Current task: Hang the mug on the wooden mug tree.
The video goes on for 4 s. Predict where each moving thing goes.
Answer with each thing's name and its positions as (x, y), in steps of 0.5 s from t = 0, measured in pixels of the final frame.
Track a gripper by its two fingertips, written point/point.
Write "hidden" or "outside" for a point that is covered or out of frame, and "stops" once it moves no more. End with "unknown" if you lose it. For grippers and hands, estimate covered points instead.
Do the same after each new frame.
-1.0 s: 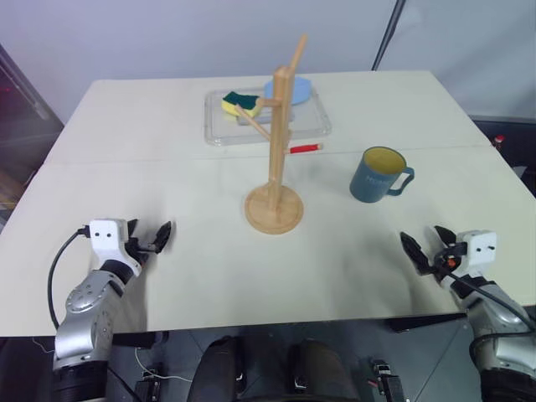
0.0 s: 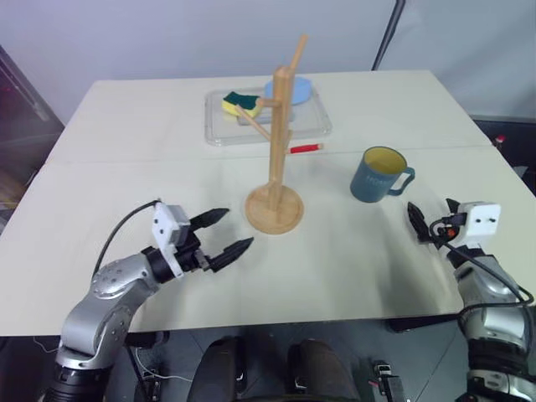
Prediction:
teal mug with yellow interior: (379, 175) (379, 175) (376, 173) (375, 179) (340, 193) (309, 180) (307, 177) (304, 176) (301, 176)
left gripper: (229, 209)/(254, 238) (263, 214)/(284, 251) (269, 214)/(290, 253) (265, 214)/(286, 252) (245, 199)/(266, 233) (233, 178)/(257, 212) (222, 181)/(248, 210) (208, 183)/(236, 206) (194, 186)/(224, 202)
right gripper: (409, 202)/(446, 199) (394, 189)/(432, 186) (390, 182)/(421, 178) (394, 183)/(403, 180) (363, 171)/(368, 164) (329, 153)/(333, 146) (338, 153)/(347, 142) (348, 156)/(364, 141) (358, 158)/(380, 140)

